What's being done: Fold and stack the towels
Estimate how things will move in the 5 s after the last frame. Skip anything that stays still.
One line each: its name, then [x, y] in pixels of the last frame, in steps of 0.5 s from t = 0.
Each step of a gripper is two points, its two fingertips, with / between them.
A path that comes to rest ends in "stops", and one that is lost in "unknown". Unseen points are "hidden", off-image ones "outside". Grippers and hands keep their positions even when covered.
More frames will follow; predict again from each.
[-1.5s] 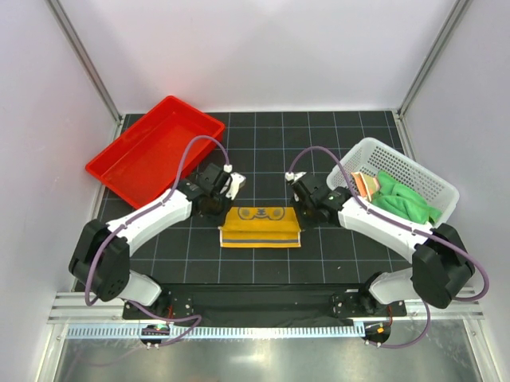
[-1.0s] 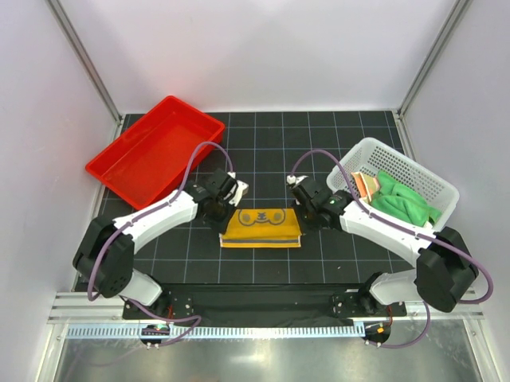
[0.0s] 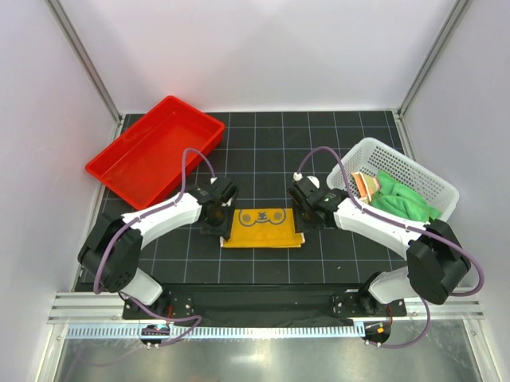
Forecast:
yellow bear towel: [261, 228] [260, 230] [259, 231] [258, 233] [259, 233] [257, 231] [254, 231] [253, 231] [253, 230] [250, 226] [237, 215]
robot's left gripper: [216, 237]/[227, 238] [223, 245]/[224, 245] [222, 237]/[222, 237] [215, 238]/[215, 238] [220, 245]/[220, 245] [216, 231]/[216, 231] [209, 234]/[213, 234] [205, 218]/[220, 218] [214, 227]/[228, 227] [227, 226]/[227, 226] [211, 204]/[212, 204]
robot's right gripper: [298, 230]/[307, 229] [298, 239]/[309, 239] [297, 238]/[297, 238] [294, 253]/[295, 253] [292, 252]/[300, 253] [290, 249]/[297, 252] [287, 249]/[294, 253] [286, 248]/[294, 252] [287, 248]/[295, 251] [286, 243]/[303, 248] [290, 239]/[312, 243]

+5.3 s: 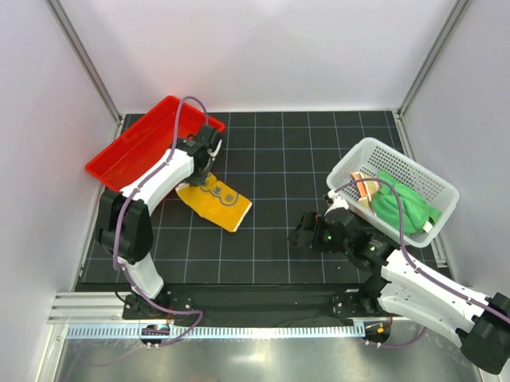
yellow bear towel: [214, 201] [193, 179] [179, 163] [172, 154] [163, 154] [160, 154] [156, 154] stops
robot's left gripper: [190, 184]/[191, 184] [161, 154]/[161, 154] [151, 141]/[151, 141] [147, 138]/[147, 138] [143, 145]/[143, 145] [136, 121]/[156, 129] [193, 138]/[220, 139] [228, 193]/[252, 198] [230, 195]/[253, 200] stops
robot's right gripper: [289, 238]/[312, 241] [287, 237]/[311, 239] [288, 235]/[312, 235] [286, 234]/[311, 234] [282, 228]/[307, 227] [280, 224]/[305, 223] [326, 154]/[354, 165] [371, 174]/[394, 191] [378, 180]/[398, 196] [387, 195]/[408, 210] [402, 180]/[402, 180]

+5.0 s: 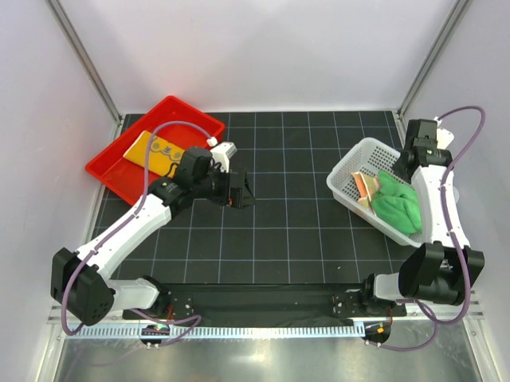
green towel: [403, 203] [403, 203] [402, 204] [385, 163] [305, 176] [305, 189] [308, 201] [309, 205] [310, 205] [306, 197] [296, 182]
robot's left gripper: [233, 195]/[255, 201] [233, 196]/[255, 201] [234, 198]/[256, 203] [220, 178]/[245, 181] [199, 169]/[227, 170] [222, 211]/[244, 212] [242, 223]/[263, 222] [254, 227]/[270, 225] [264, 227]/[264, 227] [261, 214]/[261, 214] [237, 117]/[237, 117]
robot's right gripper: [404, 177]/[405, 177] [397, 193]/[415, 207] [403, 202]/[406, 204] [378, 108]/[378, 108] [296, 160]/[296, 160] [305, 228]/[306, 229] [308, 236]/[323, 241] [309, 230]/[324, 238] [308, 230]/[315, 235] [320, 224]/[320, 224] [333, 120]/[333, 120]

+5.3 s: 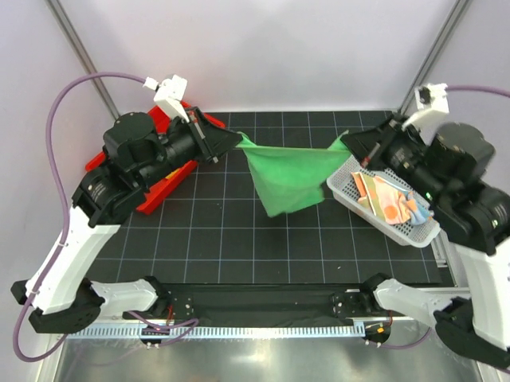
green towel: [290, 174] [280, 208] [268, 240] [266, 199] [264, 149] [268, 131] [273, 194] [271, 236] [264, 206] [267, 197] [280, 211]
robot's left gripper: [241, 134]/[241, 134] [242, 167]/[242, 167] [226, 214]/[226, 214] [225, 203]/[225, 203] [221, 111]/[221, 111] [214, 113]/[214, 113] [210, 131]/[210, 131] [225, 160]/[225, 160] [228, 115]/[228, 115] [224, 128]/[224, 128] [243, 165]/[243, 165]
robot's right gripper: [344, 136]/[344, 136] [340, 168]/[340, 168] [306, 214]/[308, 215] [303, 199]/[303, 199] [305, 111]/[305, 111] [330, 110]/[330, 110] [351, 132]/[351, 132] [310, 157]/[310, 157] [302, 114]/[302, 114] [325, 133]/[325, 133] [356, 174]/[356, 174]

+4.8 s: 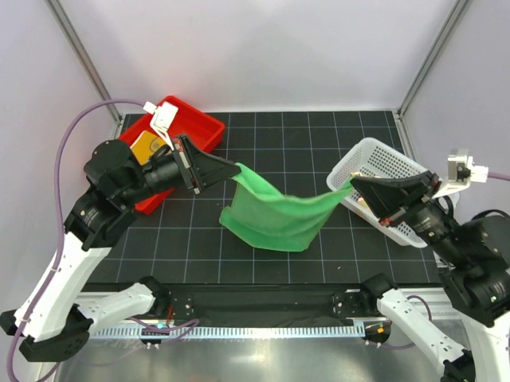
green towel: [278, 214] [282, 206] [256, 180] [257, 173] [257, 187] [254, 194] [253, 199] stops
robot's left gripper: [242, 164]/[242, 164] [232, 131]/[232, 131] [223, 99]/[223, 99] [234, 103]/[234, 103] [222, 136]/[222, 136] [215, 180]/[215, 180] [213, 204]/[213, 204] [212, 214]/[212, 214] stops
robot's right gripper: [352, 173]/[352, 173] [353, 133]/[353, 133] [300, 104]/[301, 104] [300, 99]/[300, 99] [301, 150]/[301, 150] [295, 188]/[295, 188] [289, 211]/[289, 211] [287, 220]/[290, 220] [289, 228]/[300, 228] [288, 225]/[298, 227] [287, 223]/[297, 226]

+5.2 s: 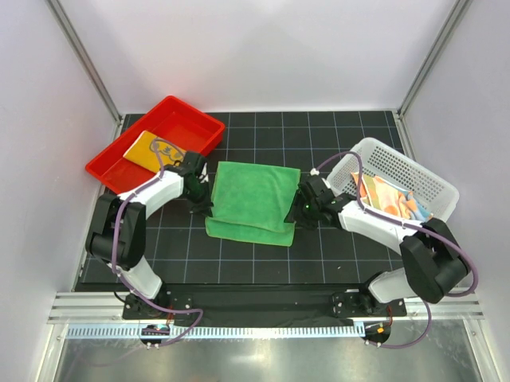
green towel: [253, 203] [253, 203] [252, 206] [252, 209] [252, 212] [253, 215] [255, 218] [255, 218] [255, 218] [255, 222] [256, 225]
robot's left gripper: [211, 216]/[211, 216] [212, 216]/[212, 216] [211, 216]/[211, 216] [206, 208]/[206, 208] [208, 237]/[208, 237] [206, 231]/[206, 231] [203, 241]/[210, 240] [207, 242]/[213, 241] [211, 240]/[211, 240] [209, 249]/[209, 249] [214, 241]/[214, 241]
robot's right gripper: [285, 221]/[296, 225] [286, 225]/[294, 228] [291, 226]/[291, 226] [287, 219]/[287, 219] [290, 237]/[290, 237] [291, 237]/[291, 237] [293, 250]/[297, 251] [292, 252]/[296, 254] [294, 252]/[295, 252] [298, 260]/[298, 260] [296, 250]/[296, 250]

